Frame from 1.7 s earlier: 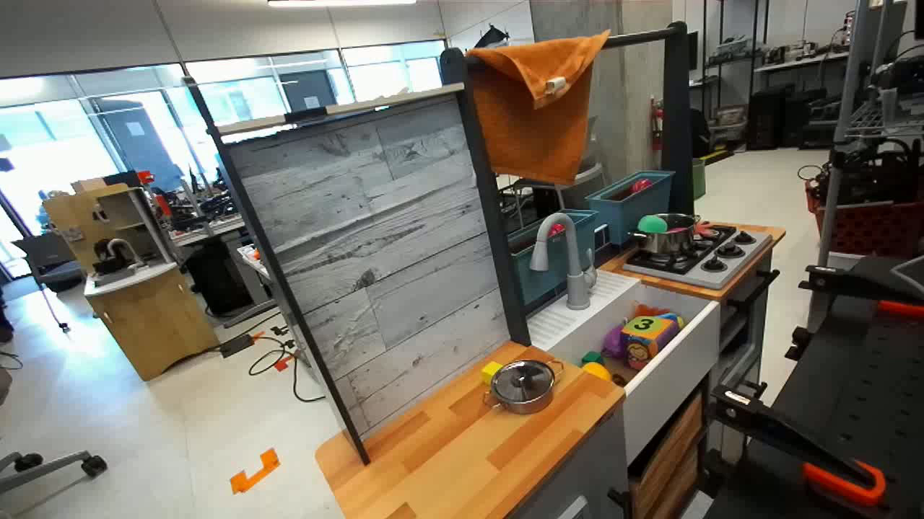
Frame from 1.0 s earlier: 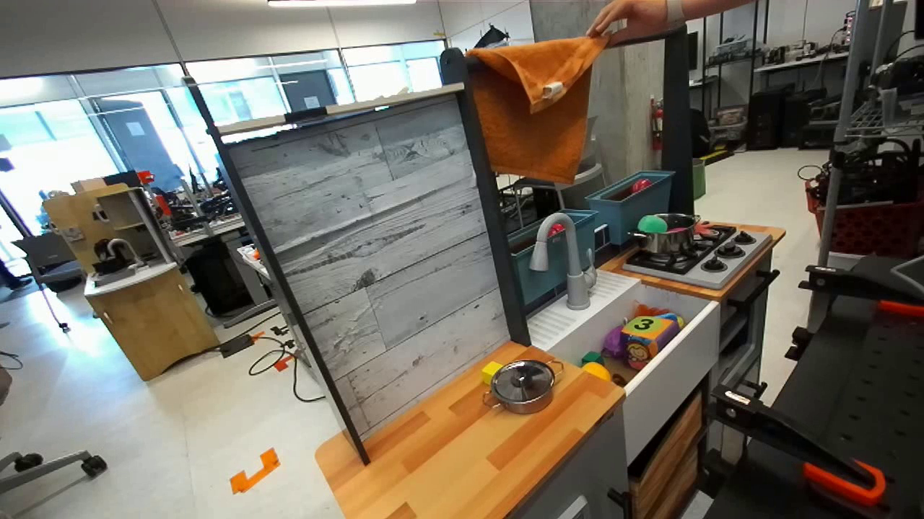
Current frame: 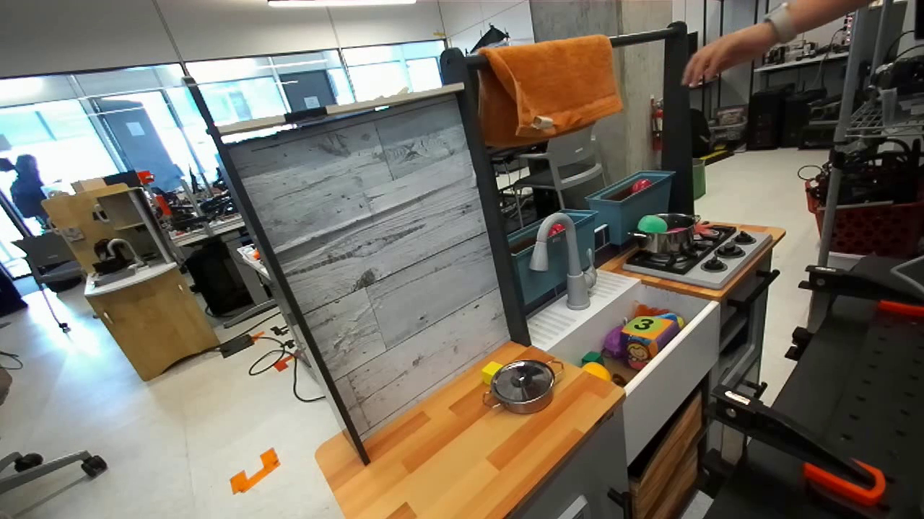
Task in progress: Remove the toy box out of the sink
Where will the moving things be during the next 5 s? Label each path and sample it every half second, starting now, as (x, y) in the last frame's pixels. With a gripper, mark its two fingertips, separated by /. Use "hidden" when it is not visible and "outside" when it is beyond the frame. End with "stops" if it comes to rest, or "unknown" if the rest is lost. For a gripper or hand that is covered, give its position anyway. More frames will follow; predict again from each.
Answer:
gripper: outside outside outside outside outside outside outside outside (805, 119)/(760, 146) (710, 192)/(651, 211) (686, 205)/(631, 218)

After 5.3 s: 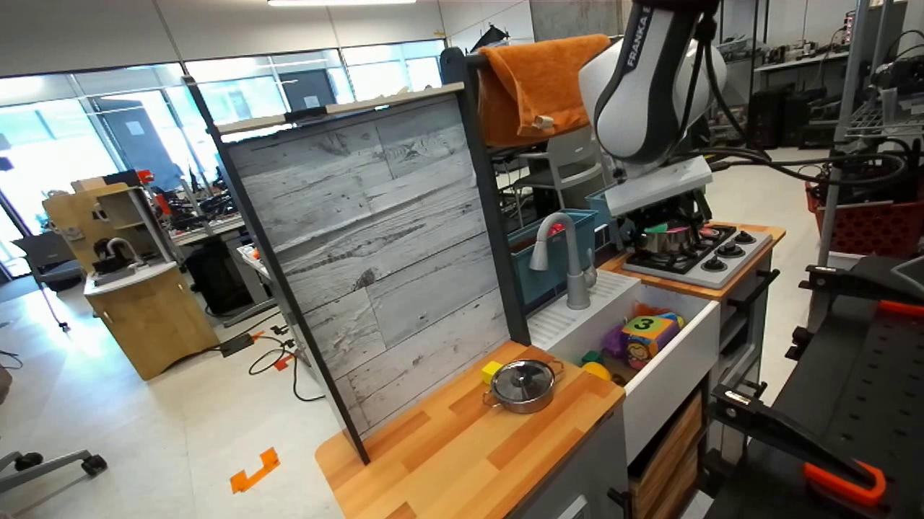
colorful soft toy cube: (650, 340) (650, 340) (641, 345) (635, 348) (630, 352) (632, 350) (638, 345) (639, 346) (640, 348) (641, 348) (630, 347)
gripper: (699, 244)/(646, 260) (712, 283)/(664, 303) (702, 311)/(659, 333) (663, 325)/(624, 350) (643, 341)/(603, 368) (654, 331)/(615, 355) (655, 314)/(617, 337) (649, 320)/(615, 340) (638, 326)/(623, 335) (646, 327)/(641, 329) (660, 320)/(658, 321)

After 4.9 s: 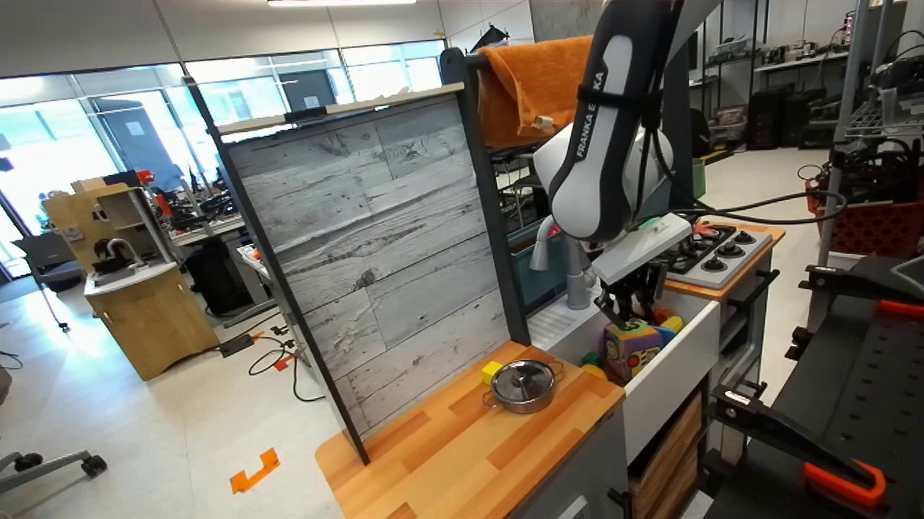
colorful soft toy cube: (632, 346) (625, 350) (625, 350) (625, 350) (625, 349) (628, 349) (629, 349) (628, 348) (631, 338) (623, 327) (575, 336)
gripper: (654, 322)/(652, 324) (671, 309)/(667, 311) (664, 294)/(638, 312) (655, 309)/(618, 337) (629, 321)/(594, 348) (636, 325)/(601, 351) (633, 330)/(611, 345) (626, 334)/(615, 341) (625, 319)/(613, 327) (620, 306)/(608, 315) (573, 316)/(561, 324)

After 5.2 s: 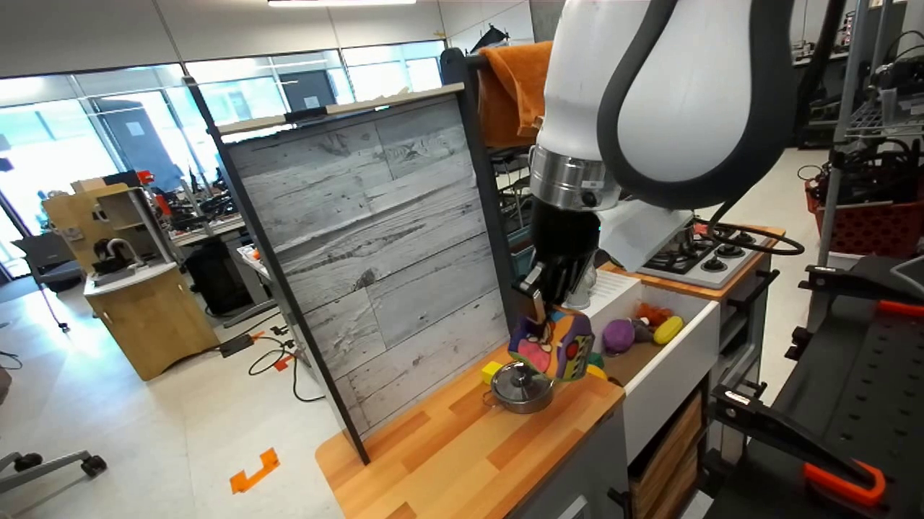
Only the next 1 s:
colorful soft toy cube: (552, 343) (481, 311) (449, 305)
gripper: (547, 320)/(536, 330) (477, 291)/(469, 303) (438, 280)/(431, 294)

